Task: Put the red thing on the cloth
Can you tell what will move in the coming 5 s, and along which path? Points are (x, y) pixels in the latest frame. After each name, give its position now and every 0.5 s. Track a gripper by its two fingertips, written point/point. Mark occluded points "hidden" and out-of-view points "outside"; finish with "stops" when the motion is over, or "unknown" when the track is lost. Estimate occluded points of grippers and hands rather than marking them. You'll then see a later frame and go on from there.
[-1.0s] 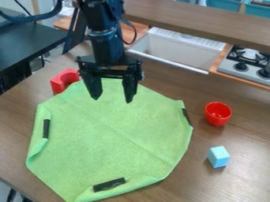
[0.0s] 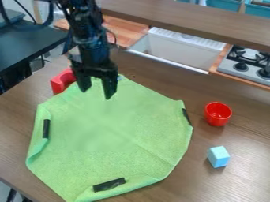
red arch block: (65, 81) (65, 81) (65, 81) (65, 81) (65, 81) (65, 81) (65, 81) (61, 83) (65, 73) (78, 76) (85, 122)
black robot gripper: (84, 92)/(108, 99) (64, 73)/(88, 79) (51, 68)/(75, 72) (48, 69)/(72, 73) (48, 69)/(71, 73) (48, 74)/(68, 78) (48, 80)/(65, 83) (48, 81)/(60, 83) (52, 71)/(63, 73) (66, 73)/(75, 77) (76, 117)/(81, 123)

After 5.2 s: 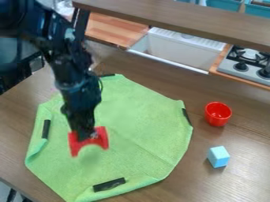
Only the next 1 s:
red arch block: (88, 140) (96, 151) (104, 157)
black robot gripper: (79, 135)/(84, 141) (86, 146)/(90, 153) (95, 144)/(104, 155)

